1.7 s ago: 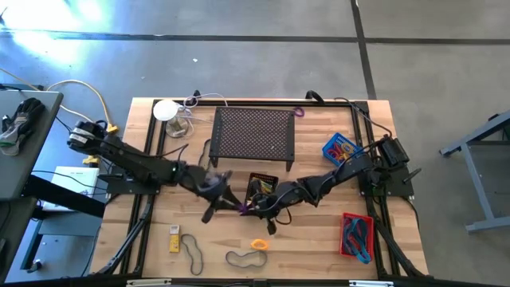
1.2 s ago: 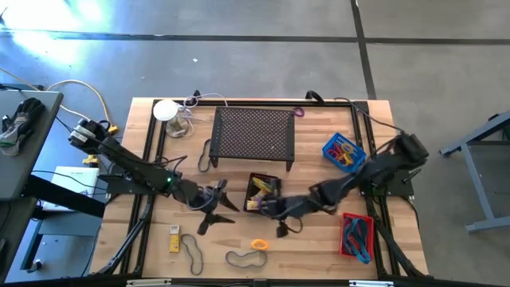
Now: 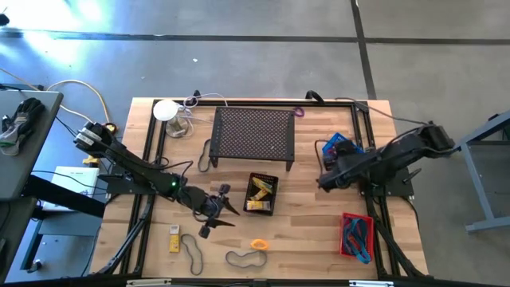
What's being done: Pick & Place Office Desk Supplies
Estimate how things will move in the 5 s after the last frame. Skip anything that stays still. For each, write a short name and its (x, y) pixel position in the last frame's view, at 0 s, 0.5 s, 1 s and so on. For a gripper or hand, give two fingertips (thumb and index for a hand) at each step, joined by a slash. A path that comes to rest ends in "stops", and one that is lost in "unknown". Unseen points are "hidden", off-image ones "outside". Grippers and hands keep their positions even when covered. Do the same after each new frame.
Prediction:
robot's left gripper: (240, 216)/(236, 226) (241, 219)/(237, 229) (244, 218)/(239, 229) (244, 215)/(240, 224) (248, 212)/(243, 223) (241, 236)/(235, 244) (235, 233)/(230, 242) (221, 248)/(214, 257) (204, 252)/(197, 260) (198, 243)/(192, 252) (201, 239)/(195, 247)
robot's right gripper: (348, 148)/(348, 148) (342, 151)/(348, 148) (336, 148)/(342, 144) (309, 174)/(313, 170) (296, 200)/(297, 194) (291, 229)/(291, 223) (280, 233)/(279, 227) stops

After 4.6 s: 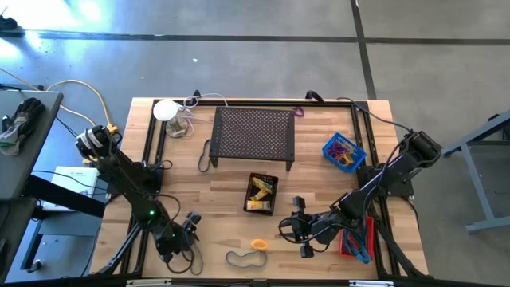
teal elastic headband: (192, 254) (192, 254) (195, 252) (244, 249) (255, 238) (254, 237) (252, 235) (251, 232) stops
robot's left gripper: (198, 242)/(192, 251) (201, 240)/(196, 248) (210, 244)/(210, 244) (241, 232)/(241, 232) (251, 229)/(251, 229) (250, 230)/(250, 230) (251, 227)/(251, 227) (253, 222)/(253, 222) stops
robot's right gripper: (280, 234)/(279, 228) (280, 234)/(279, 228) (277, 237)/(276, 230) (272, 241)/(271, 235) (258, 244)/(255, 239) (257, 244)/(254, 236) (255, 236)/(253, 223) (260, 250)/(254, 237) (256, 243)/(252, 234) (252, 234)/(251, 230) (253, 235)/(252, 228)

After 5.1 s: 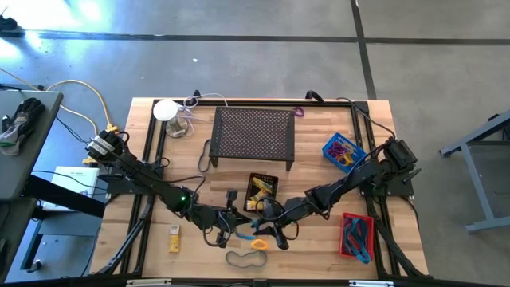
teal elastic headband: (247, 230) (254, 227) (274, 235) (312, 246) (345, 239) (353, 237) hidden hidden hidden hidden (357, 238)
robot's left gripper: (252, 221)/(252, 221) (252, 219)/(252, 220) (253, 223)/(250, 232) (253, 222)/(251, 231) (255, 216)/(254, 224) (255, 217)/(253, 226) (254, 218)/(253, 227) (254, 218)/(253, 227) (255, 216)/(253, 225) (256, 210)/(255, 218) (255, 205)/(253, 214)
robot's right gripper: (253, 234)/(252, 228) (253, 231)/(253, 231) (264, 244)/(264, 243) (317, 262)/(317, 262) (355, 245)/(355, 245) (360, 237)/(360, 237) (358, 240)/(358, 240) (358, 237)/(363, 232) (358, 235)/(362, 228) (341, 220)/(344, 212) (320, 151)/(325, 144)

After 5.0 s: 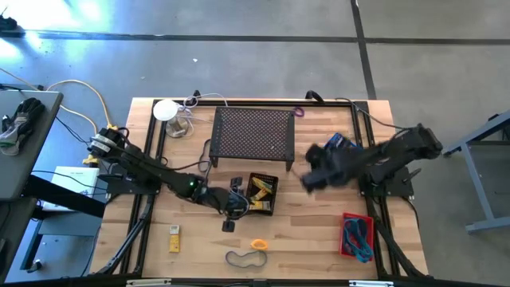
human hand: outside outside outside outside (318, 273)/(326, 267) (317, 275)/(324, 270) (317, 278)/(323, 273) (316, 281)/(321, 276) outside outside outside
robot's left gripper: (255, 205)/(254, 213) (246, 217)/(244, 226) (244, 214)/(243, 222) (244, 213)/(243, 221) (243, 213)/(241, 221) (242, 215)/(240, 223) stops
robot's right gripper: (319, 155)/(324, 148) (318, 118)/(323, 112) (315, 114)/(320, 110) (300, 108)/(306, 107) (311, 102)/(316, 102) (304, 110)/(309, 110) (302, 114)/(307, 114) (303, 114)/(307, 114) (304, 110)/(304, 110) (324, 107)/(325, 107) (345, 142)/(345, 142)

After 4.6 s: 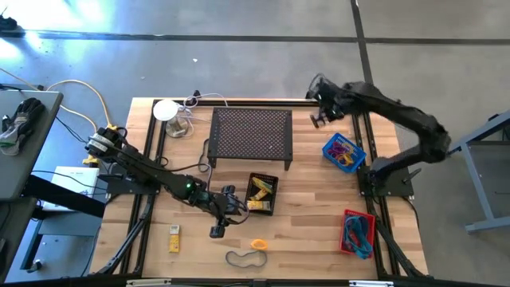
robot's left gripper: (241, 216)/(239, 224) (238, 220)/(236, 228) (240, 222)/(238, 229) (241, 221)/(239, 229) (241, 221)/(239, 229) (236, 234)/(233, 242) (233, 252)/(228, 260) (237, 252)/(234, 260) (238, 246)/(236, 254) (236, 244)/(236, 245) (240, 246)/(240, 246)
robot's right gripper: (329, 114)/(329, 113) (349, 148)/(349, 148) (354, 153)/(354, 153) (350, 151)/(354, 149) (329, 150)/(337, 144) (285, 202)/(286, 191) (265, 233)/(264, 221) (265, 244)/(264, 231) (265, 244)/(264, 231) (266, 244)/(264, 230) (264, 237)/(263, 225)

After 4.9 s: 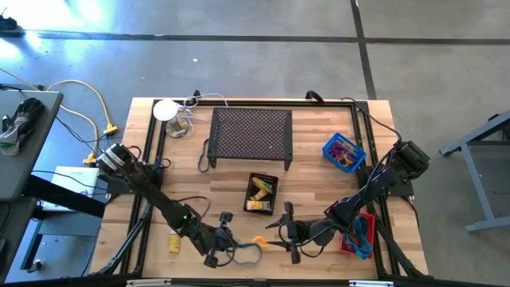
teal elastic headband: (245, 253) (247, 243) (255, 241) (259, 242) (255, 239) (261, 241) (262, 242) (271, 238) (307, 245) (339, 252) (356, 248)
robot's left gripper: (238, 246)/(238, 246) (250, 243)/(250, 243) (258, 238)/(258, 238) (258, 238)/(258, 238) (258, 237)/(258, 237) (259, 234)/(259, 234) (258, 236)/(258, 236) (256, 239)/(253, 248) (252, 247)/(248, 257) (255, 240)/(252, 250) (259, 229)/(257, 239)
robot's right gripper: (267, 241)/(265, 229) (260, 238)/(258, 226) (259, 236)/(255, 225) (257, 247)/(252, 236) (252, 242)/(247, 231) (250, 242)/(249, 239) (250, 240)/(250, 240) (256, 237)/(256, 237) (306, 255)/(306, 255) (335, 257)/(335, 257) (362, 248)/(362, 248)

